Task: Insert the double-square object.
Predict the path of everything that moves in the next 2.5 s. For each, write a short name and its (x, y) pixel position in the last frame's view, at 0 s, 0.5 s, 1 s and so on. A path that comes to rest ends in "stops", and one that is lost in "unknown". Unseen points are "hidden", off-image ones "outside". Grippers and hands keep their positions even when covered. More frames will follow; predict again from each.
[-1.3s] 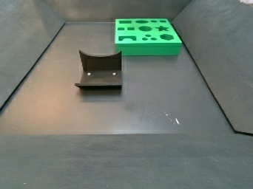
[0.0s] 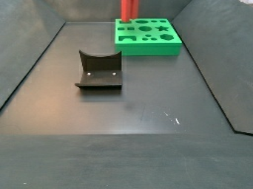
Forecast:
red double-square peg: (130, 9) (127, 11) (126, 13) (126, 13) (128, 14) (128, 15)

